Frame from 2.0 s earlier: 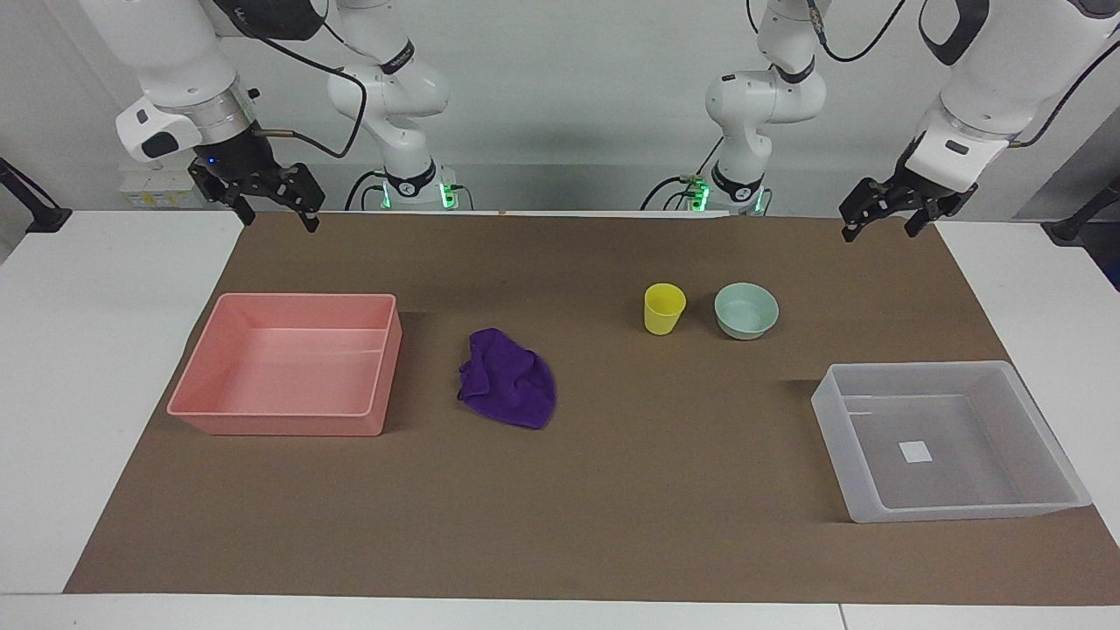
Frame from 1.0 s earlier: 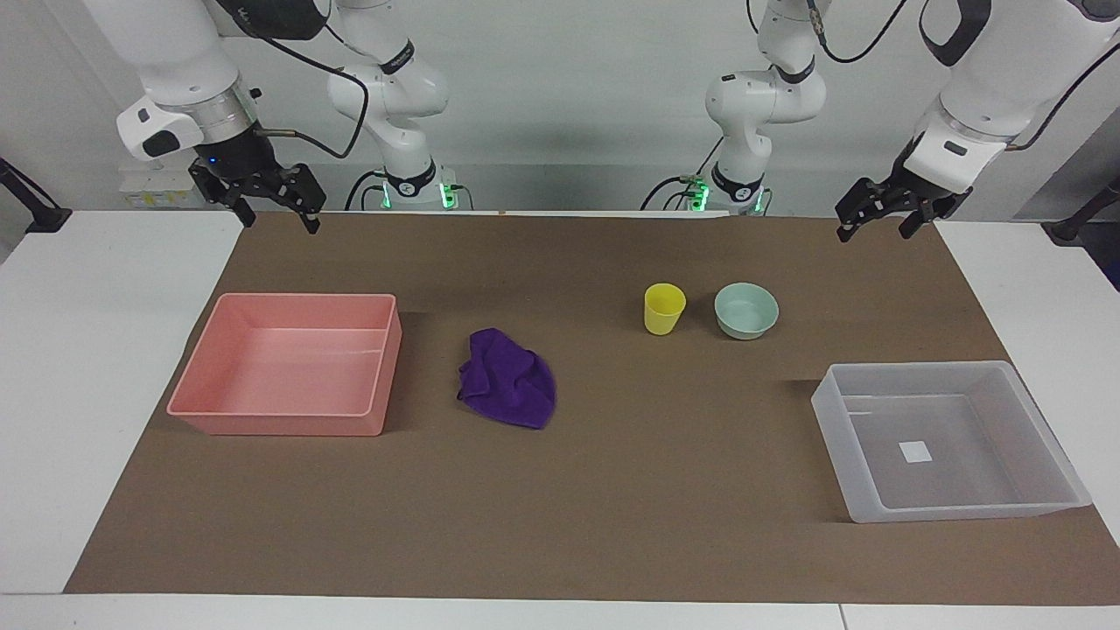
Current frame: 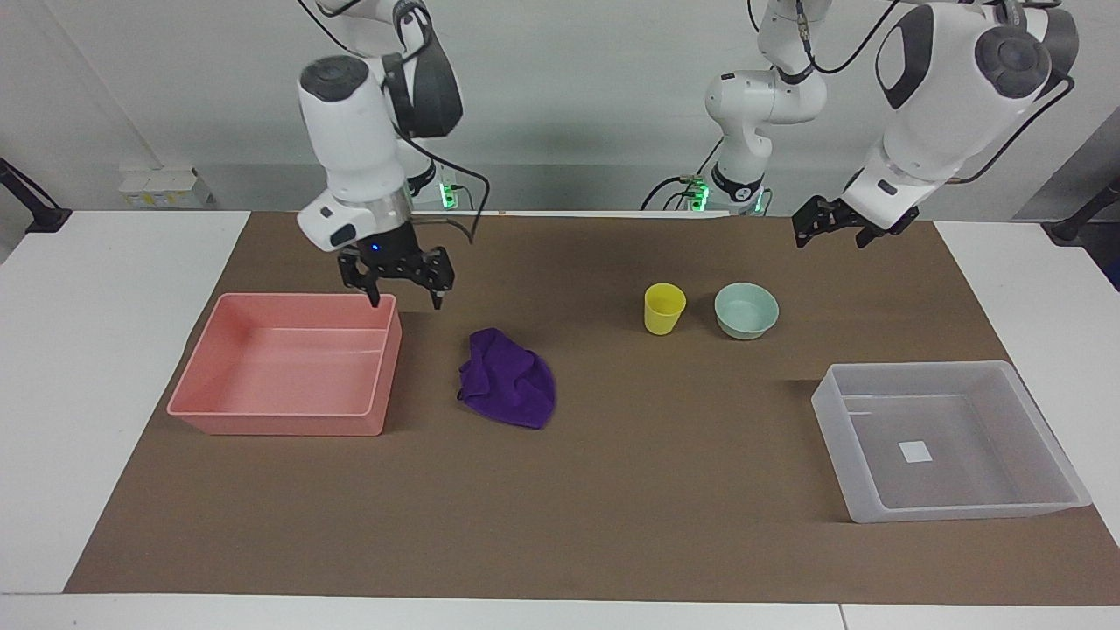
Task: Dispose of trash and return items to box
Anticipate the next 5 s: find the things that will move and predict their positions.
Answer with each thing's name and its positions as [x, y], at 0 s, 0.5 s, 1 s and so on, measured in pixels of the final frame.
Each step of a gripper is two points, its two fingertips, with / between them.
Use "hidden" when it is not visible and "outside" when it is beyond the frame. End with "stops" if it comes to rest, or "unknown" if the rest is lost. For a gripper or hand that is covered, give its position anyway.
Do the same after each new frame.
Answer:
purple cloth: [507, 380] [507, 380] [507, 381] [508, 379] [487, 360] [423, 326] [312, 333] [305, 369] stops
pale green bowl: [745, 310] [745, 310] [745, 310] [745, 308] [748, 296] [801, 293] [916, 387] [936, 435] [922, 451] stops
robot's left gripper: [803, 243]/[858, 243] [772, 287]/[822, 288] [754, 304]/[798, 303] [752, 315]/[775, 314] [770, 302]/[772, 302] [828, 292]/[830, 292] [938, 381]/[940, 381] [958, 434]/[959, 433] [940, 443]/[963, 434] [861, 405]/[912, 398] [759, 330]/[812, 333]
robot's right gripper: [376, 302]/[434, 304] [458, 370]/[508, 370] [466, 390]/[510, 389] [481, 385]/[493, 385] [467, 352]/[472, 352] [394, 307]/[399, 307] [273, 318]/[279, 319] [276, 367]/[281, 367] [271, 375]/[302, 376] [286, 343]/[338, 350] [284, 285]/[341, 293]

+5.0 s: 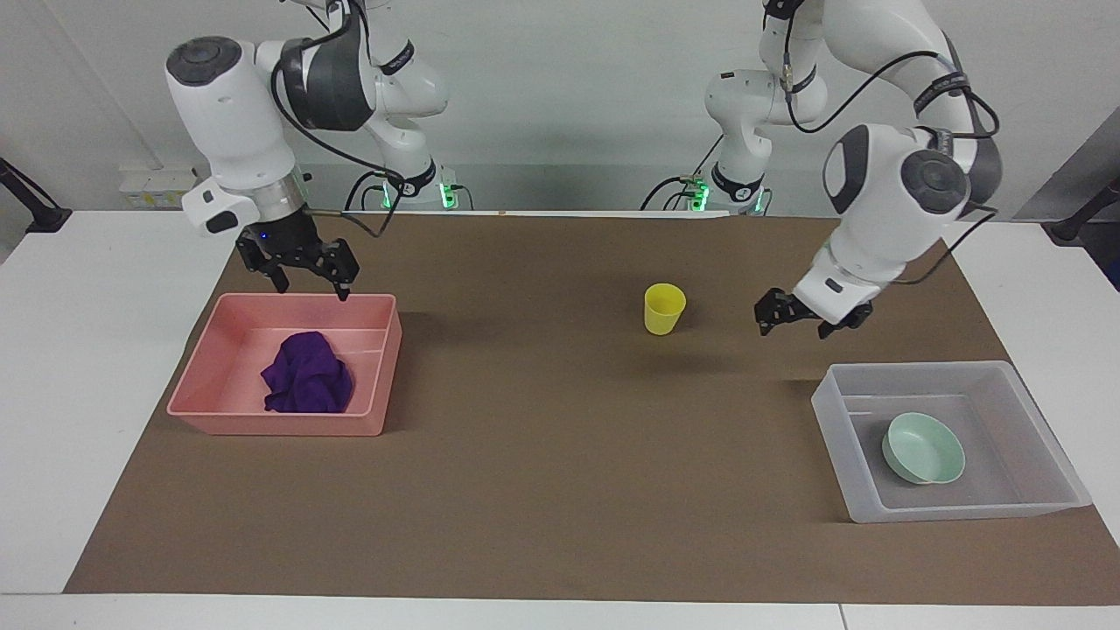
yellow cup: [663, 308] [663, 308] [664, 308] [691, 306] [830, 324] [949, 373] [931, 418] [927, 430] stops
robot's left gripper: [768, 333]/[822, 336] [669, 299]/[715, 308] [672, 306]/[692, 310] [694, 308]/[696, 309] [861, 310]/[863, 310] [972, 377]/[974, 376] [946, 409]/[947, 409] [936, 420]/[958, 416] [956, 402]/[1003, 394] [902, 305]/[958, 298] [876, 273]/[935, 266]
robot's right gripper: [287, 290]/[343, 298] [245, 227]/[304, 237] [243, 217]/[303, 227] [242, 218]/[303, 226] [254, 222]/[315, 229] stops

